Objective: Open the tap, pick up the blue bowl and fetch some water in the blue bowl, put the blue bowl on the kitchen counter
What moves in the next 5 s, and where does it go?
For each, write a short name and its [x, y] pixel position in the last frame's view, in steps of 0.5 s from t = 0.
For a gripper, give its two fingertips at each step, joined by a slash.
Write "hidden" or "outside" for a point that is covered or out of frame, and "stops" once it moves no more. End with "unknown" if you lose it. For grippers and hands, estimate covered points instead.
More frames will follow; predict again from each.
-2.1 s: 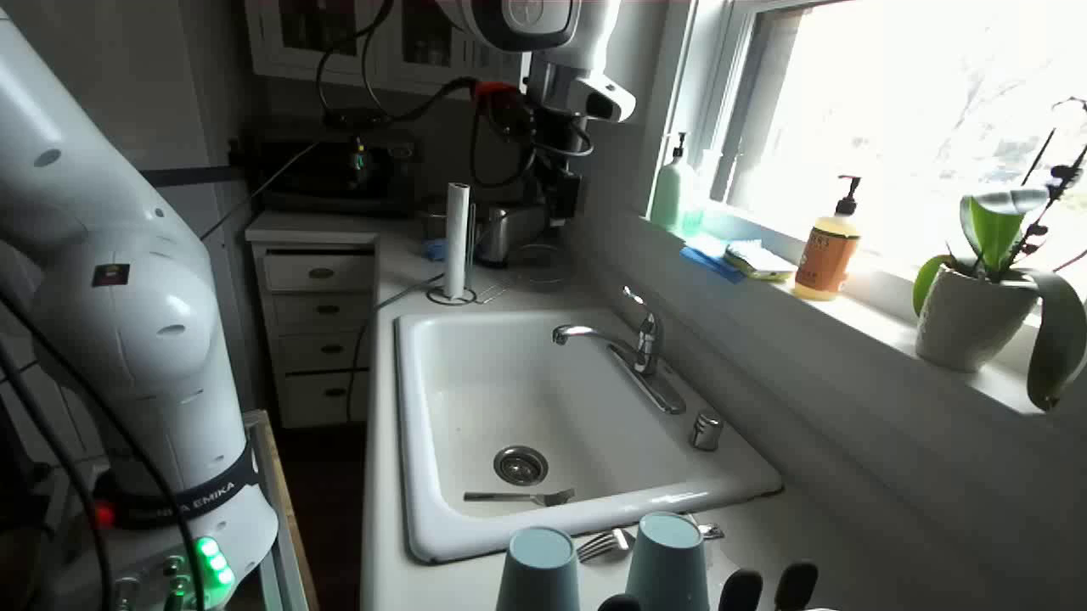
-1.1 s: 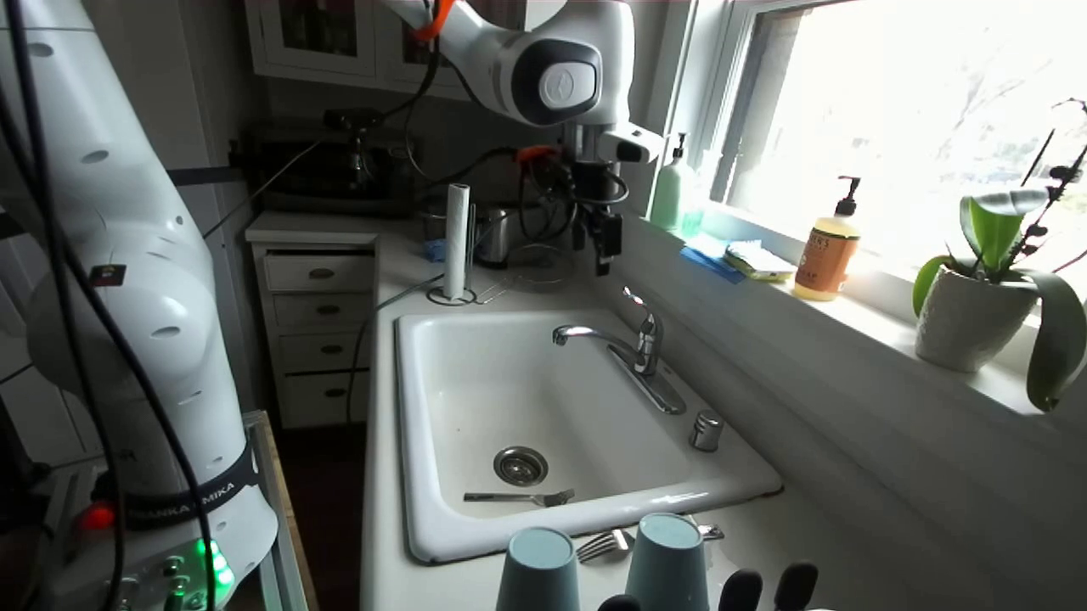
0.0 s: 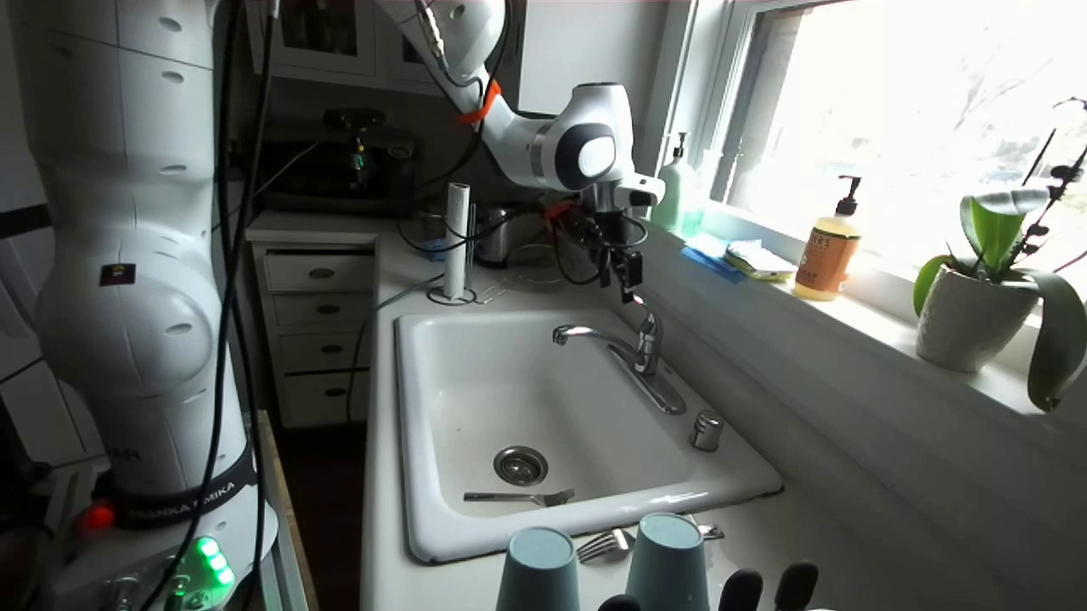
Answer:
gripper: [628, 300]/[606, 286] [635, 300]/[627, 295] [645, 297]/[637, 293] [653, 295]/[642, 289] [670, 299]/[648, 285] [698, 326]/[671, 305] [715, 425]/[678, 378] [707, 507]/[676, 436] [744, 582]/[687, 499] outside outside

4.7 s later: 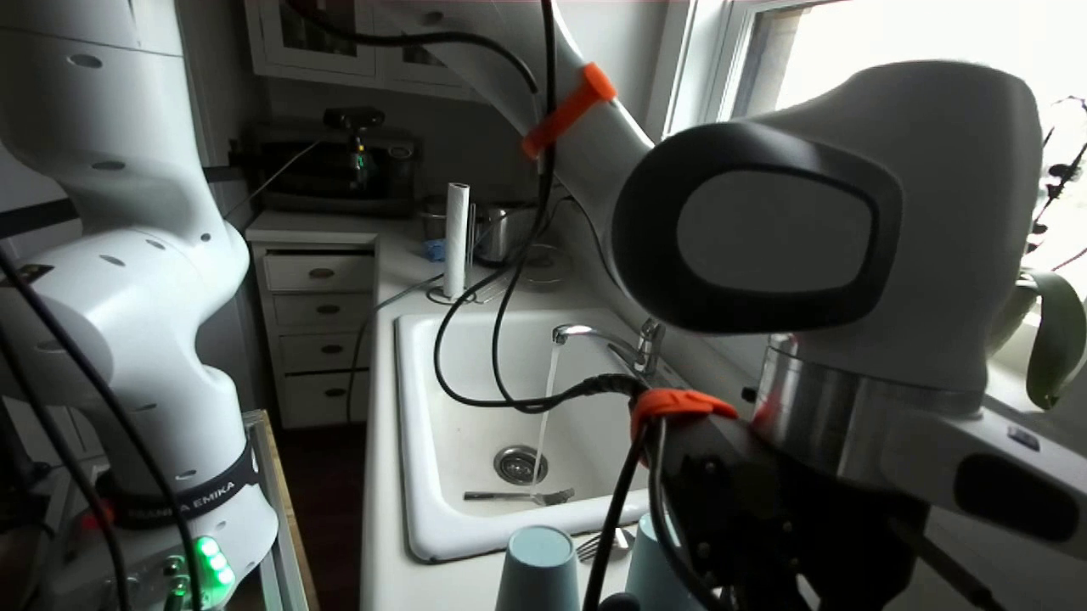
blue bowl: hidden hidden hidden hidden hidden hidden hidden [800, 534] [688, 425] [596, 389] [570, 398]
gripper: outside outside outside outside outside outside outside outside [721, 441]/[718, 439] [623, 417]/[621, 416] [594, 439]/[593, 437]

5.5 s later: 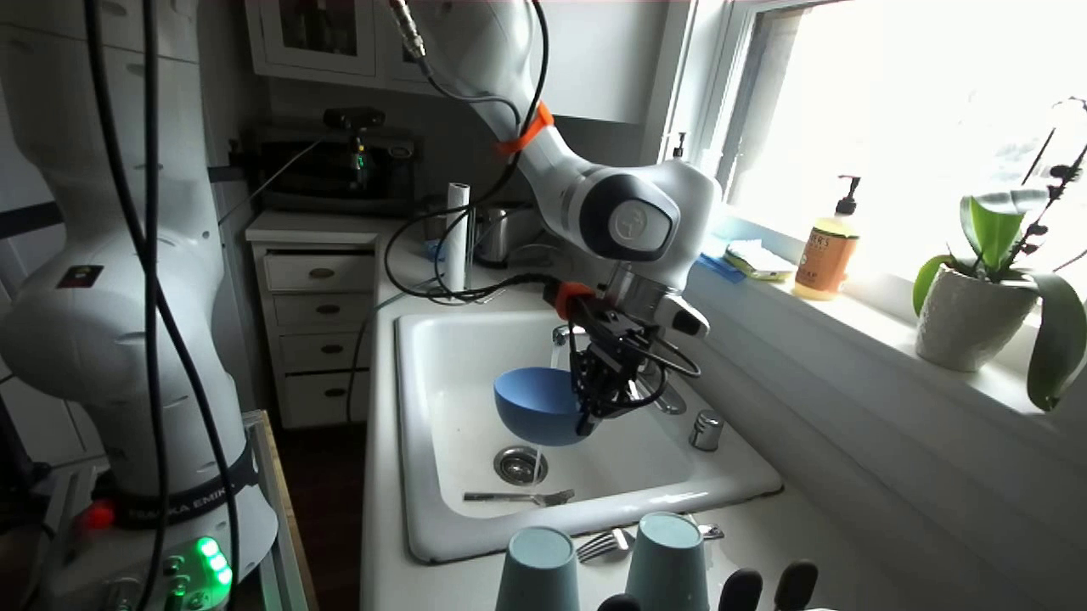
blue bowl: [545, 406] [552, 399] [560, 394] [613, 406] [692, 441] [727, 462] [751, 482] [766, 506] [777, 517] stops
gripper: [582, 434]/[581, 432] [589, 424]/[588, 422] [595, 423]/[594, 421] [655, 436]/[653, 434] [741, 484]/[739, 481] [775, 513]/[774, 510] [779, 523]/[777, 521] [786, 561]/[785, 558] [816, 581]/[804, 553] [833, 529]/[799, 473] [801, 461]/[757, 409]

